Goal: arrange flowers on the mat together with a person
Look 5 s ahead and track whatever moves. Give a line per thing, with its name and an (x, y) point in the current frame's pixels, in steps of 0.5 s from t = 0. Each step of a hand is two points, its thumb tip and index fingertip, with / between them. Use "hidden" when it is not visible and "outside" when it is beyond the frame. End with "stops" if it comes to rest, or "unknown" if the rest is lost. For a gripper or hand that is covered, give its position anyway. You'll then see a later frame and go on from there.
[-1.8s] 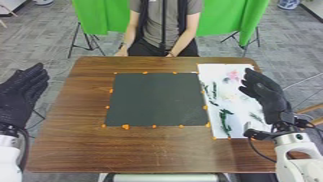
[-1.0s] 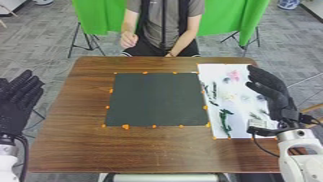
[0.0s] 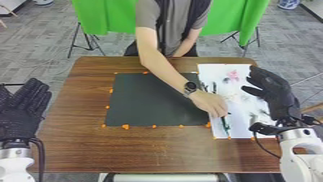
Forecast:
bright green leafy stem: (225, 121) (180, 117) (136, 113) (127, 111) stops
olive green branched sprig: (264, 121) (264, 121) (264, 121) (264, 121) (264, 121) (264, 121) (264, 121) (262, 121) (238, 108) (207, 105) (177, 105)
left robot hand: (1, 86)/(34, 79) (1, 86)/(37, 80) (1, 87)/(39, 82) (2, 87)/(36, 81) (2, 87)/(34, 80) (5, 88)/(35, 80) (4, 88)/(35, 80) (4, 88)/(33, 80) (5, 89)/(33, 80) (15, 87)/(41, 79) (27, 85)/(51, 78)
right robot hand: (242, 88)/(250, 67) (248, 88)/(254, 69) (255, 88)/(259, 71) (266, 92)/(269, 77) (268, 104)/(280, 91) (268, 113)/(285, 103) (269, 122)/(283, 113) (268, 123)/(276, 117) (248, 109)/(254, 104) (217, 105)/(222, 100) (184, 104)/(189, 98)
human hand with wristwatch (left in image): (224, 108)/(226, 114) (181, 106)/(182, 112) (138, 104)/(139, 110) (127, 80)/(128, 86) (125, 61)/(121, 65) (124, 55)/(118, 58) stops

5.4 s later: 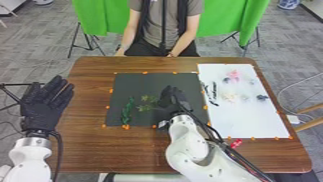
olive green branched sprig: (152, 105) (153, 108) (153, 110) stops
left robot hand: (36, 83)/(59, 76) (32, 84)/(55, 77) (28, 85)/(52, 78) (27, 88)/(51, 80) (26, 90)/(50, 82) (21, 92)/(45, 84) (8, 87)/(32, 79) (1, 83)/(19, 70) (0, 78)/(12, 64) (0, 69)/(15, 57) (1, 57)/(25, 48)
right robot hand: (158, 104)/(163, 97) (158, 103)/(165, 101) (157, 104)/(166, 105) (154, 111)/(162, 109) (150, 118)/(158, 113) (159, 111)/(169, 105) (213, 87)/(217, 77) (245, 70)/(248, 56) (245, 65)/(252, 49) (247, 70)/(254, 52) (252, 80)/(261, 60)
human hand with wristwatch (left in image): (123, 55)/(118, 58) (123, 55)/(118, 58) (123, 55)/(118, 58) (123, 55)/(118, 58) (123, 55)/(118, 58) (123, 55)/(118, 58) (123, 55)/(118, 58) (125, 55)/(119, 58) (149, 51)/(149, 53) (179, 65)/(184, 65) (204, 92)/(210, 91)

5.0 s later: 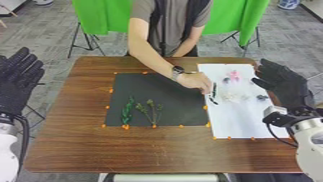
dark green forked stem: (210, 93) (198, 100) (187, 107) (180, 111) (180, 111) (180, 111) (180, 111) (180, 111) (180, 111) (180, 111) hidden
large white flower with yellow centre: (230, 98) (230, 98) (230, 98) (230, 98) (230, 98) (230, 98) (230, 98) (223, 97) (214, 95) hidden hidden
left robot hand: (1, 57)/(25, 48) (1, 63)/(19, 54) (0, 69)/(12, 61) (0, 76)/(9, 67) (0, 82)/(13, 71) (0, 85)/(17, 74) (0, 87)/(20, 77) (0, 89)/(20, 80) (3, 92)/(21, 83) (9, 95)/(30, 86) (27, 86)/(45, 79)
right robot hand: (252, 80)/(261, 60) (247, 84)/(255, 64) (241, 88)/(248, 67) (234, 92)/(239, 72) (225, 99)/(228, 77) (224, 103)/(223, 85) (224, 105)/(222, 91) (221, 104)/(215, 93) (194, 100)/(186, 89) (143, 95)/(137, 83) (114, 102)/(104, 93)
human hand with wristwatch (left in image): (204, 92)/(210, 91) (192, 92)/(197, 93) (180, 93)/(185, 95) (159, 82)/(160, 85) (124, 54)/(117, 57) stops

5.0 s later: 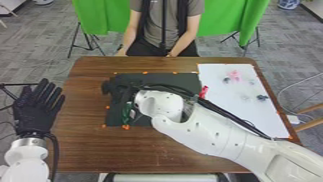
small white flower: (245, 98) (245, 98) (245, 98) hidden hidden hidden (245, 98) (245, 98) (221, 95) (159, 87) (132, 88)
left robot hand: (27, 86)/(45, 79) (33, 86)/(50, 79) (38, 85)/(56, 78) (37, 87)/(57, 80) (32, 89)/(54, 82) (25, 88)/(50, 80) (21, 87)/(47, 78) (21, 88)/(47, 78) (20, 89)/(46, 79) (17, 88)/(43, 79) (15, 88)/(41, 79)
right robot hand: (114, 102)/(104, 93) (115, 103)/(107, 93) (116, 104)/(109, 94) (132, 90)/(127, 79) (159, 67)/(156, 54) (214, 73)/(216, 56) (242, 83)/(250, 63) (244, 85)/(253, 65) (243, 86)/(251, 66) (239, 88)/(246, 68) (235, 90)/(242, 71)
human hand with wristwatch (left in image): (125, 55)/(119, 58) (125, 55)/(119, 58) (125, 55)/(119, 58) (125, 55)/(119, 58) (125, 55)/(119, 58) (126, 55)/(120, 58) (136, 49)/(131, 53) (187, 61)/(185, 67) (219, 86)/(217, 95) (159, 77)/(157, 86) (131, 67)/(128, 75)

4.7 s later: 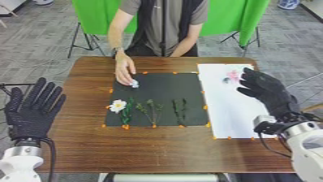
small white flower: (134, 84) (131, 90) stops
left robot hand: (16, 88)/(42, 78) (15, 88)/(41, 79) (13, 88)/(40, 78) (13, 89)/(39, 79) (13, 90)/(39, 80) (14, 91)/(39, 81) (14, 92)/(38, 83) (14, 93)/(38, 84) (16, 92)/(41, 84) (21, 90)/(45, 82) (22, 91)/(47, 83)
right robot hand: (238, 89)/(244, 69) (234, 91)/(240, 72) (248, 87)/(247, 71) (249, 90)/(250, 77) (251, 93)/(253, 82) (253, 97)/(255, 90) (256, 102)/(254, 98) (244, 95)/(242, 90) (204, 86)/(201, 81) (153, 91)/(151, 86) (144, 101)/(141, 94)
human hand with wristwatch (left in image): (135, 73)/(132, 82) (129, 63)/(125, 70) (126, 55)/(119, 58) stops

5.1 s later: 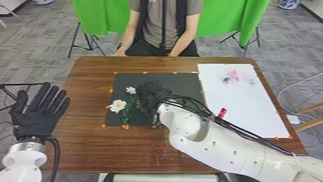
small round purple-blue flower: (227, 80) (227, 80) (227, 80) hidden hidden (227, 80) (227, 80) (227, 80) (200, 76) (156, 101) (156, 101)
left robot hand: (22, 91)/(47, 83) (21, 90)/(46, 82) (19, 90)/(44, 82) (10, 89)/(34, 79) (2, 87)/(24, 76) (0, 87)/(19, 76) (0, 87)/(19, 76) (0, 87)/(19, 76) (0, 88)/(19, 77) stops
right robot hand: (143, 103)/(139, 96) (143, 103)/(138, 94) (143, 100)/(140, 88) (180, 91)/(179, 76) (216, 82)/(219, 64) (232, 87)/(237, 69) (226, 89)/(230, 71) (226, 89)/(230, 71) (225, 91)/(229, 73) (222, 92)/(226, 73) (222, 92)/(225, 73)
human hand with wristwatch (left in image): (124, 55)/(117, 58) (124, 55)/(117, 58) (124, 55)/(117, 58) (124, 55)/(117, 58) (124, 55)/(117, 58) (126, 55)/(119, 58) (168, 50)/(172, 52) (229, 75)/(228, 82) (203, 70)/(201, 76) (160, 96)/(162, 101) (120, 29)/(116, 35)

